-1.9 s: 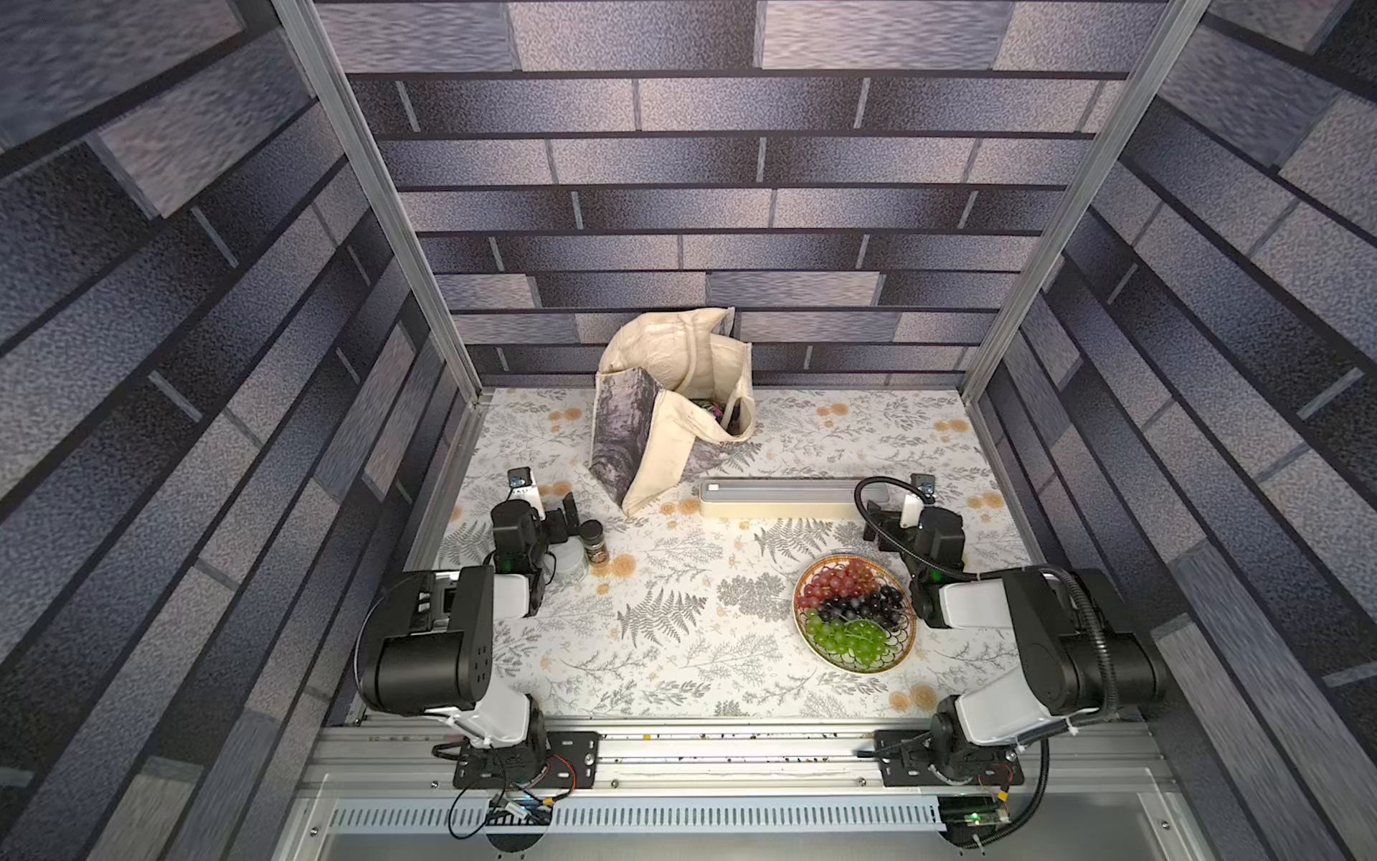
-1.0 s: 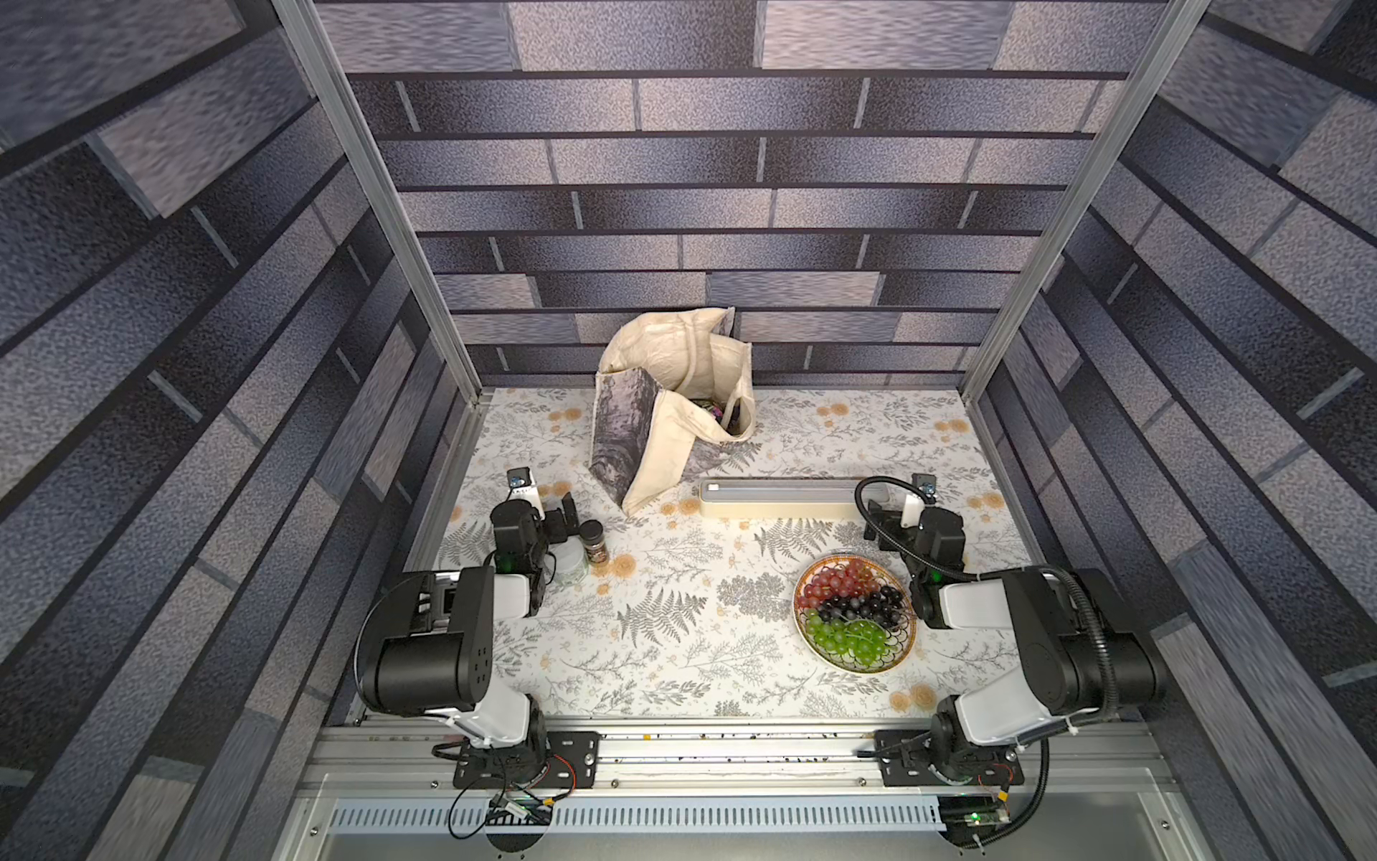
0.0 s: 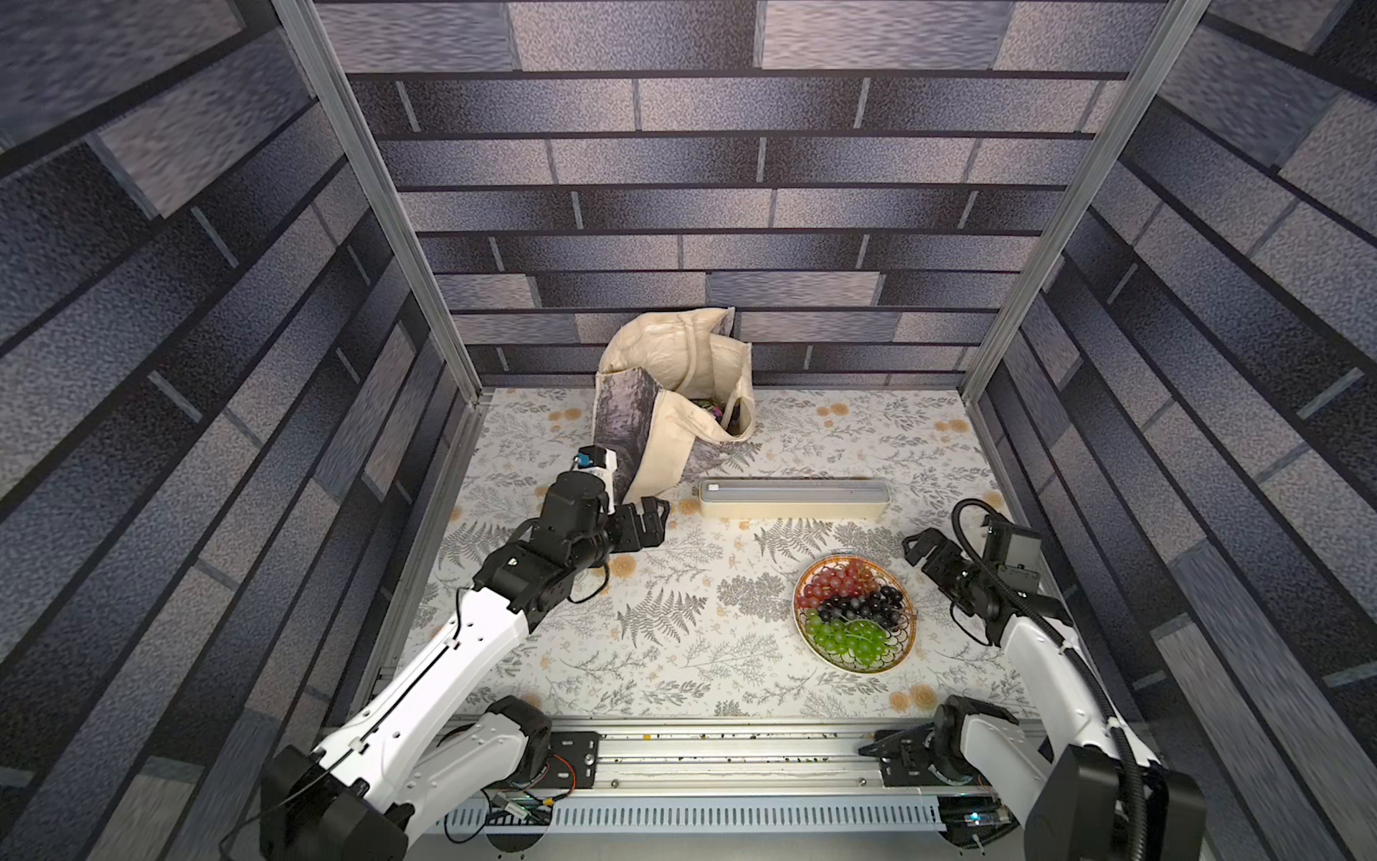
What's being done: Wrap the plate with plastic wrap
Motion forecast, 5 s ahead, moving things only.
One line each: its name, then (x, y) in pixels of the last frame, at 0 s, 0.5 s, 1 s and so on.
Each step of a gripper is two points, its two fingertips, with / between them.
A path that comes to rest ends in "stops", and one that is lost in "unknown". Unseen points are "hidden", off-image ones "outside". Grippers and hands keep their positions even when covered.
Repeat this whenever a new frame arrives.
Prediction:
plate of grapes: (854, 611) (853, 611) (828, 610) (782, 611) (765, 611) stops
long plastic wrap dispenser: (794, 497) (794, 497) (794, 497) (794, 497) (794, 497) (794, 497) (794, 497) (772, 518) (759, 527) stops
robot's left gripper: (614, 512)/(665, 506) (659, 522)/(705, 513) (644, 477)/(682, 458) (620, 436)/(657, 417) (610, 447)/(651, 432) (680, 499)/(722, 490) (698, 484)/(737, 472) (688, 505)/(728, 492) (645, 488)/(687, 471) (619, 487)/(666, 476) (615, 487)/(662, 478)
robot's right gripper: (905, 541)/(942, 575) (875, 558)/(900, 597) (848, 559)/(871, 596) (791, 550)/(814, 583) (824, 515)/(854, 544) (882, 472)/(913, 502) (863, 468)/(885, 497) (840, 484)/(860, 509) (847, 484)/(870, 504) (827, 477)/(848, 485) (819, 492)/(841, 498)

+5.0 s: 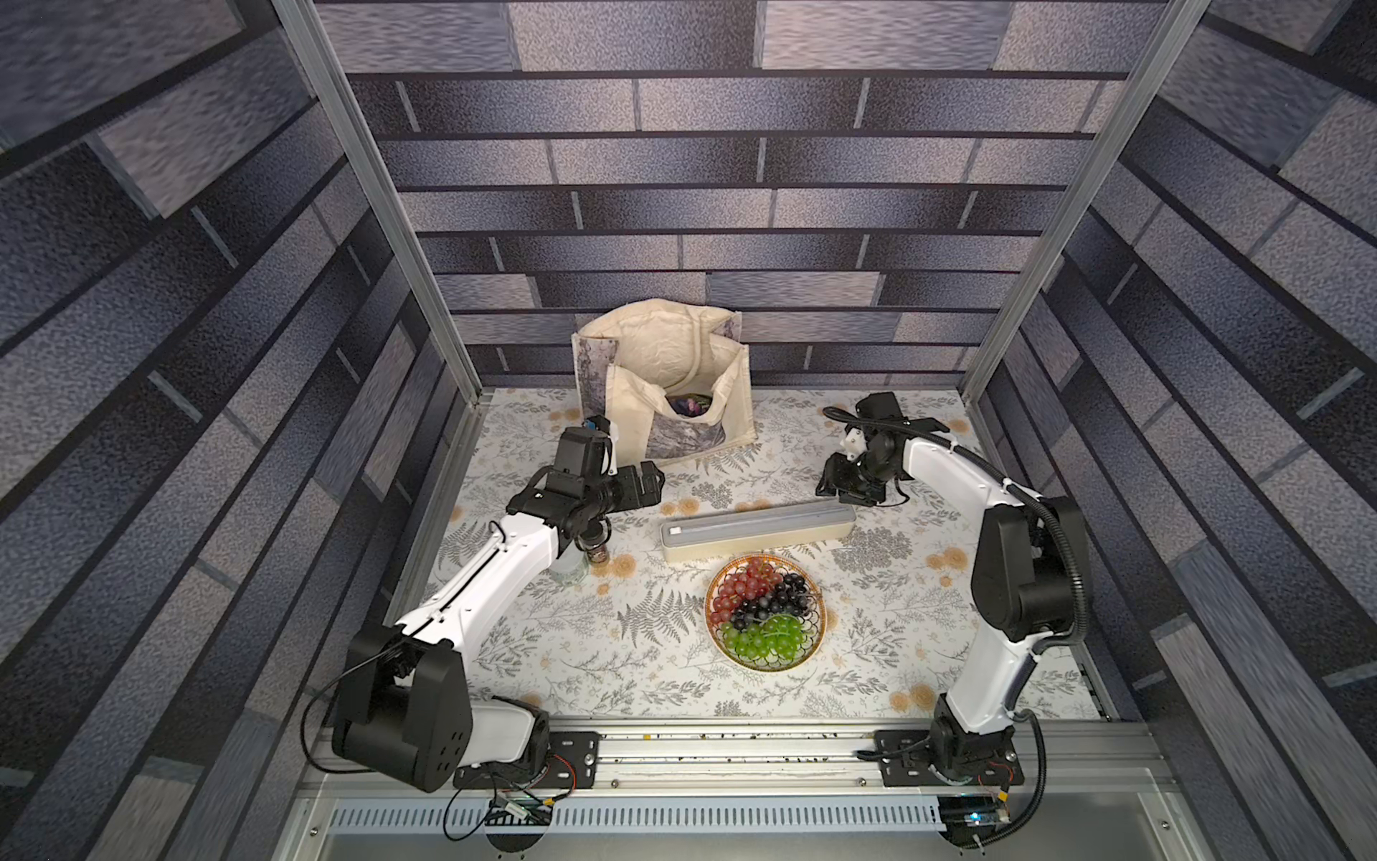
robot's left gripper: (615, 487)/(662, 478) (614, 487)/(662, 479) (612, 486)/(660, 478) (616, 483)/(664, 480) (640, 485)/(688, 495) (642, 485)/(689, 497) (642, 488)/(689, 499) (646, 482)/(693, 495) (684, 476)/(727, 500) (711, 476)/(751, 501) (780, 475)/(805, 495)
robot's right gripper: (819, 492)/(841, 498) (813, 495)/(833, 503) (781, 485)/(795, 498) (808, 446)/(824, 443) (827, 493)/(833, 479) (813, 510)/(816, 495) (809, 512)/(812, 499) (809, 510)/(810, 507) (810, 489)/(810, 489) (822, 492)/(830, 472) (862, 474)/(884, 447)

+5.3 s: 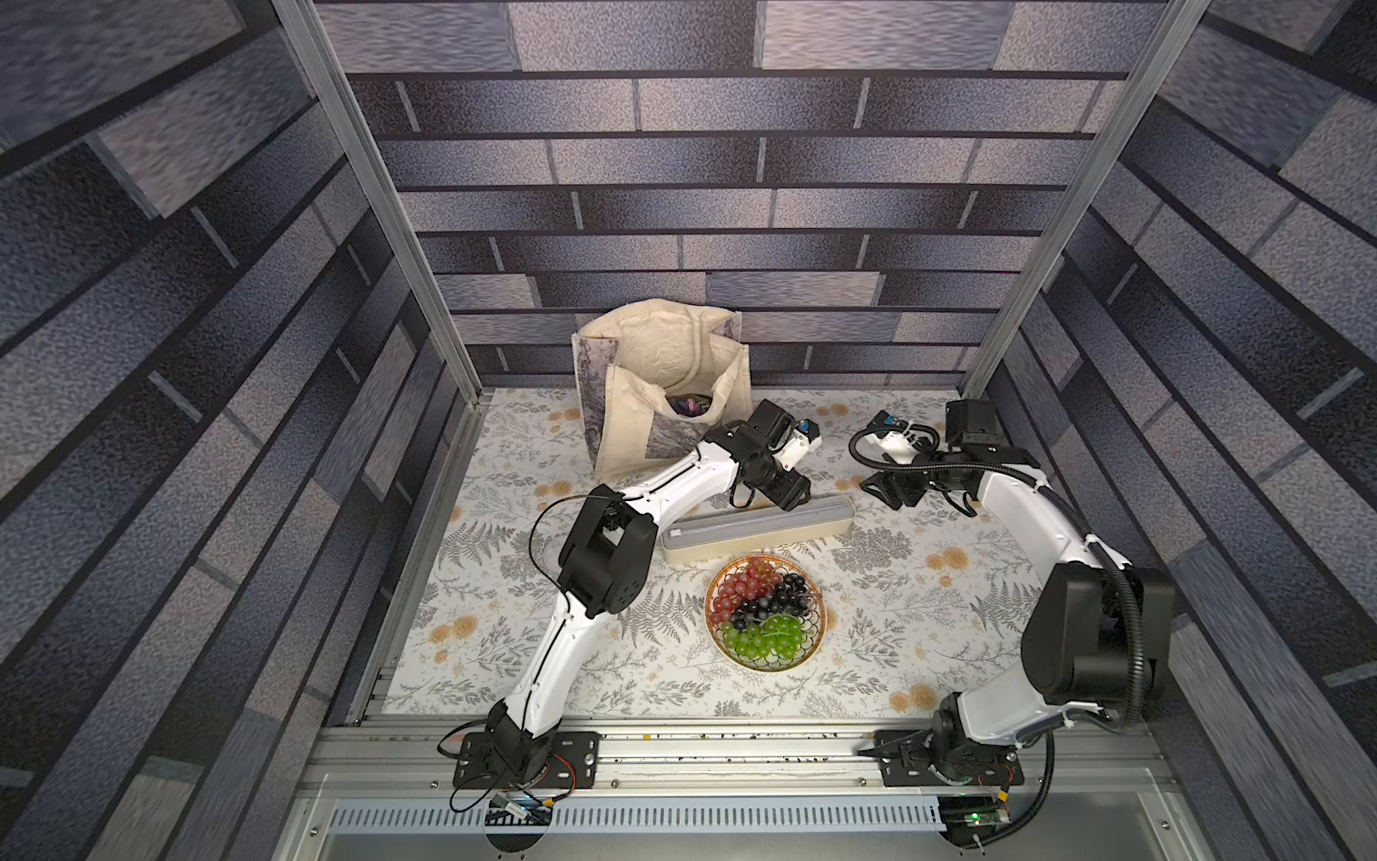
robot's left gripper: (786, 481)/(809, 499) (793, 490)/(812, 505) (801, 496)/(811, 505) (798, 492)/(799, 493) (780, 482)/(786, 487) (738, 456)/(759, 472) (721, 466)/(742, 481) (719, 466)/(740, 482) (732, 466)/(758, 486) (767, 485)/(792, 507) (756, 479)/(782, 500)
robot's right gripper: (863, 485)/(885, 459) (863, 486)/(885, 459) (862, 488)/(885, 460) (854, 495)/(872, 464) (836, 491)/(844, 460) (815, 499)/(817, 472) (806, 502)/(806, 485) stops

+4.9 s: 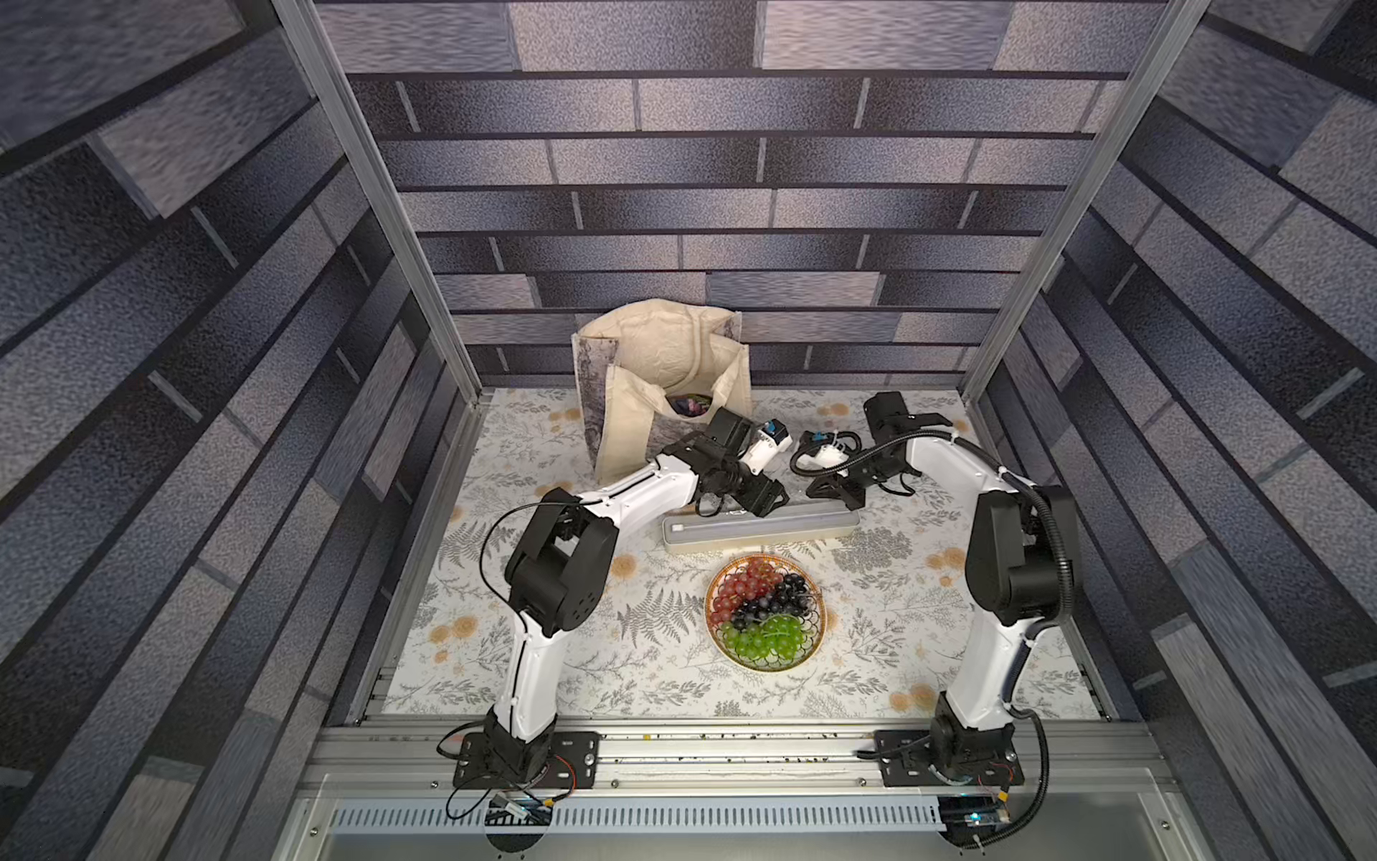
long plastic wrap dispenser: (760, 525) (760, 525) (760, 527) (760, 527) (760, 527) (760, 525) (761, 521) (767, 512) (777, 501) stops
clear plastic wrap sheet: hidden hidden hidden hidden hidden (755, 508) (757, 500) (765, 487) (773, 476) stops
robot's left gripper: (760, 478)/(785, 499) (740, 487)/(762, 505) (715, 492)/(735, 509) (684, 498)/(701, 511) (686, 508)/(692, 513) (686, 500)/(687, 501) (686, 493)/(686, 494) (695, 474)/(696, 474) (703, 463)/(704, 464) stops
robot's right gripper: (809, 494)/(809, 494) (810, 496)/(810, 495) (811, 499)/(811, 499) (812, 500)/(812, 500) (812, 500)/(812, 500) (814, 493)/(814, 493) (817, 482)/(817, 482) (827, 471)/(827, 471) (842, 464)/(842, 464) stops

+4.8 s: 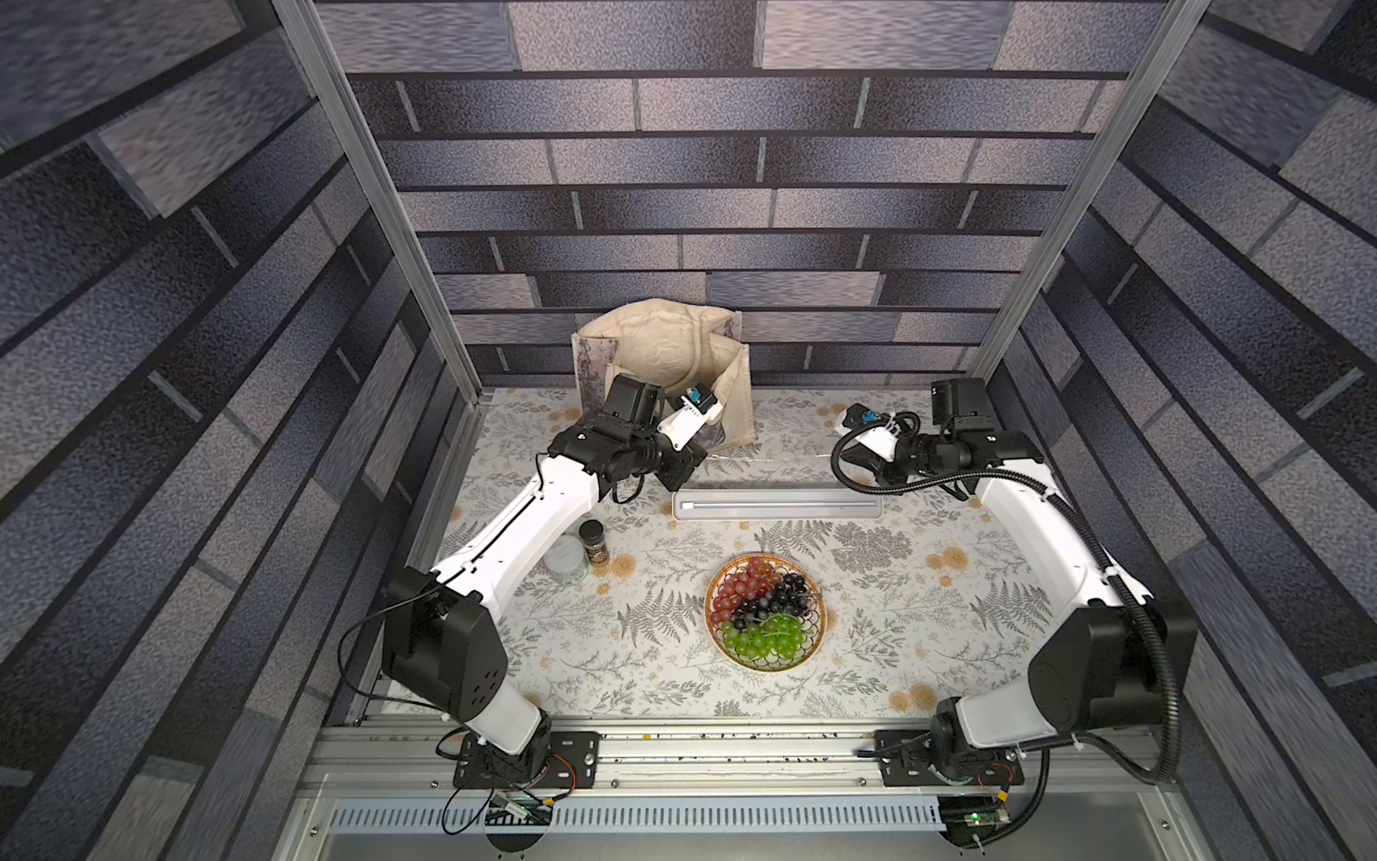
clear plastic wrap sheet: (777, 469) (777, 465) (777, 467) (777, 469) (777, 465) (775, 458) (775, 441) (773, 446) stops
robot's left gripper: (702, 454)/(703, 454) (702, 449)/(703, 450) (702, 449)/(703, 450) (702, 446)/(703, 447) (701, 444)/(702, 445) (702, 425)/(703, 426) (699, 409)/(700, 410) stops
robot's right gripper: (846, 456)/(846, 456) (849, 452)/(849, 452) (849, 450)/(849, 449) (849, 449)/(849, 449) (850, 445)/(850, 445) (851, 435)/(851, 435) (854, 413)/(854, 413) stops

